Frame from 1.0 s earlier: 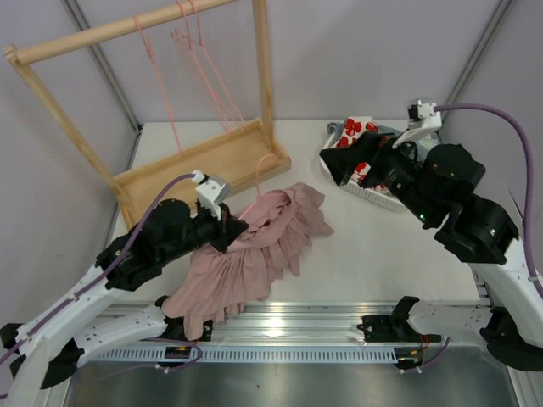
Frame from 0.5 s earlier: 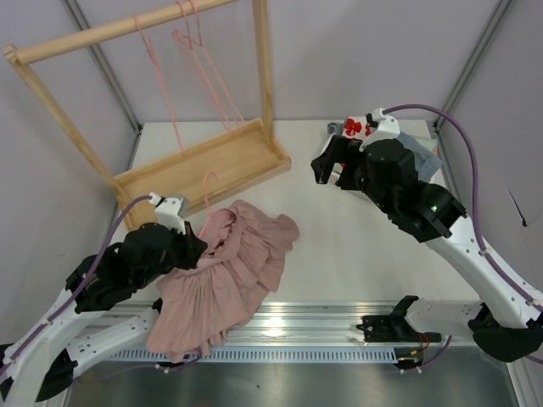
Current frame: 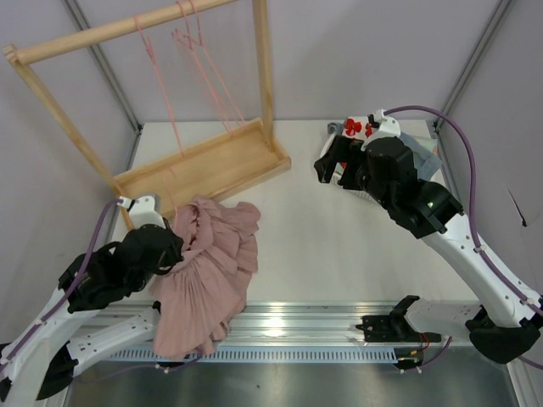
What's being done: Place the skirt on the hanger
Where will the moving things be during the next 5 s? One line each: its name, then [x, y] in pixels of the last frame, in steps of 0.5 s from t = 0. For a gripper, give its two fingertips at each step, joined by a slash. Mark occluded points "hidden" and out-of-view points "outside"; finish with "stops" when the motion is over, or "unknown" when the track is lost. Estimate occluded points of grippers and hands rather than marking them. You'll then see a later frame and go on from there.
pink ruffled skirt: [206, 271] [182, 245] [153, 207] [142, 183] [138, 169] [134, 156] [131, 164] [129, 153] [125, 151] [122, 148] [122, 146]
pink wire hanger: [178, 229] [154, 198] [118, 141] [102, 112] [93, 101] [85, 90] [86, 100] [84, 92] stops
robot's left gripper: [181, 239]/[181, 239] [162, 209]/[162, 209] [119, 151]/[119, 151] [115, 121]/[115, 121] [89, 92]/[89, 92] [89, 100]/[89, 100] [95, 117]/[96, 117] [69, 110]/[109, 97] [127, 150]/[166, 154] [192, 216]/[217, 222] [194, 222]/[218, 224]
robot's right gripper: [317, 163]/[349, 167] [323, 166]/[353, 172] [329, 172]/[358, 178] [329, 169]/[358, 176] [329, 171]/[357, 179] [327, 171]/[356, 178] [327, 171]/[356, 178] [331, 167]/[360, 174] [353, 165]/[384, 174] [368, 184]/[397, 196] [361, 197]/[388, 206]

